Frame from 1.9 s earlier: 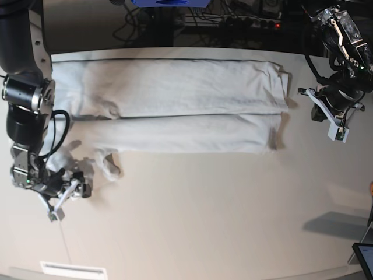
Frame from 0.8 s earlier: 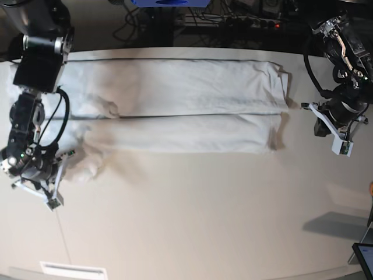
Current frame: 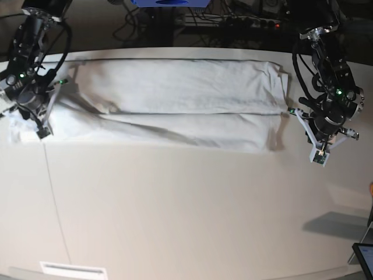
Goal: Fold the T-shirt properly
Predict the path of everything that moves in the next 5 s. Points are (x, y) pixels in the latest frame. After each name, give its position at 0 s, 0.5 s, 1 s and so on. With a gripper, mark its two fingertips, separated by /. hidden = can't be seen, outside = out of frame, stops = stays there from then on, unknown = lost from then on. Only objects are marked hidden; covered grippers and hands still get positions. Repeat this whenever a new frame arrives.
robot's left gripper: (310, 135)/(310, 135) (302, 135)/(302, 135) (302, 137)/(302, 137) (302, 137)/(302, 137) (289, 165)/(283, 163) (285, 163)/(278, 161) (265, 166)/(249, 164) (260, 158)/(244, 156) (239, 156)/(237, 155) (248, 159)/(246, 158) (254, 137)/(252, 136)
robot's right gripper: (47, 111)/(45, 112) (39, 82)/(37, 83) (45, 96)/(43, 97) (55, 115)/(54, 116) (50, 106)/(28, 117) (44, 120)/(21, 129) stops

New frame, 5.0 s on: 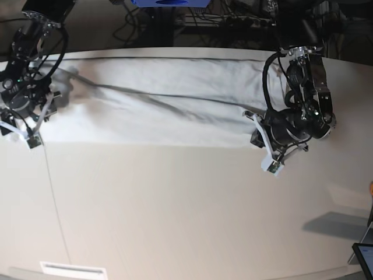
white T-shirt: (146, 102) (147, 102) (153, 99) (153, 99) (153, 99) (153, 99) (150, 128) (146, 130) stops
robot's left gripper: (254, 137)/(252, 136) (256, 112)/(254, 111) (274, 114)/(265, 107) (274, 120)/(264, 112) (263, 101)/(263, 101) (263, 92)/(263, 92) (255, 121)/(255, 121) (249, 127)/(249, 127) (251, 138)/(251, 138) (311, 129)/(295, 126) (315, 128)/(301, 127)
robot's right gripper: (46, 119)/(23, 128) (48, 124)/(25, 132) (53, 122)/(29, 131) (53, 123)/(30, 131) (34, 126)/(34, 126) (54, 103)/(53, 103) (51, 129)/(50, 129) (47, 130)/(46, 131) (47, 130)/(46, 130) (43, 128)/(43, 128) (43, 128)/(43, 128)

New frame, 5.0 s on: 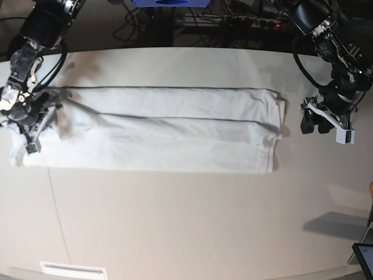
white T-shirt: (146, 129) (146, 129) (146, 129) (146, 129) (146, 129) (133, 130) (121, 130) (109, 131) (106, 131) stops
robot's left gripper: (315, 128)/(301, 127) (313, 130)/(286, 131) (282, 137)/(260, 138) (273, 138)/(250, 136) (264, 133)/(261, 132) (232, 149)/(229, 147) (165, 146)/(162, 144) (148, 141)/(145, 140) (136, 142)/(133, 140) (133, 150)/(122, 144) (102, 163)/(93, 149)

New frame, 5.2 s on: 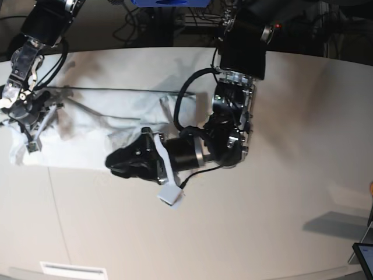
robot's left gripper: (113, 164)/(108, 156) (164, 148)/(164, 148) (151, 141)/(151, 141) (153, 153)/(153, 153) (157, 148)/(157, 148) (167, 148)/(167, 148) (157, 140)/(157, 140) (117, 120)/(117, 120) (136, 144)/(135, 144) (140, 169)/(140, 169) (116, 175)/(116, 175)

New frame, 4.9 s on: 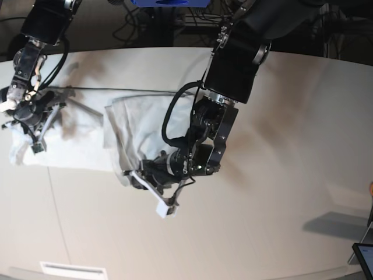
robot's left gripper: (134, 177)/(134, 177) (109, 173)/(109, 173) (134, 176)/(134, 176) (145, 184)/(145, 184) (135, 174)/(135, 174) (120, 172)/(120, 172) (107, 156)/(107, 156) (115, 131)/(115, 131) (103, 129)/(103, 129) (111, 139)/(111, 139) (137, 127)/(137, 127)

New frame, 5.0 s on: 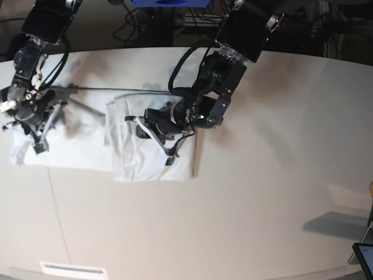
white T-shirt: (104, 133) (104, 133) (104, 133) (104, 133) (104, 133) (104, 133) (105, 133) (104, 133) (99, 135) (94, 136) (94, 138)
robot's left gripper: (137, 127)/(137, 127) (149, 118)/(149, 118) (194, 139)/(194, 139) (230, 139)/(230, 139) (215, 132)/(215, 132) (196, 136)/(196, 136) (195, 136)/(195, 136) (185, 133)/(185, 133) (168, 126)/(168, 126) (158, 130)/(158, 130) (144, 129)/(144, 129)
robot's right gripper: (49, 127)/(48, 128) (32, 143)/(6, 145) (22, 130)/(4, 124) (22, 129)/(7, 122) (28, 128)/(15, 118) (41, 131)/(30, 123) (42, 132)/(36, 126) (40, 129)/(39, 128) (32, 150)/(31, 148) (54, 152)/(52, 151) (79, 149)/(77, 149)

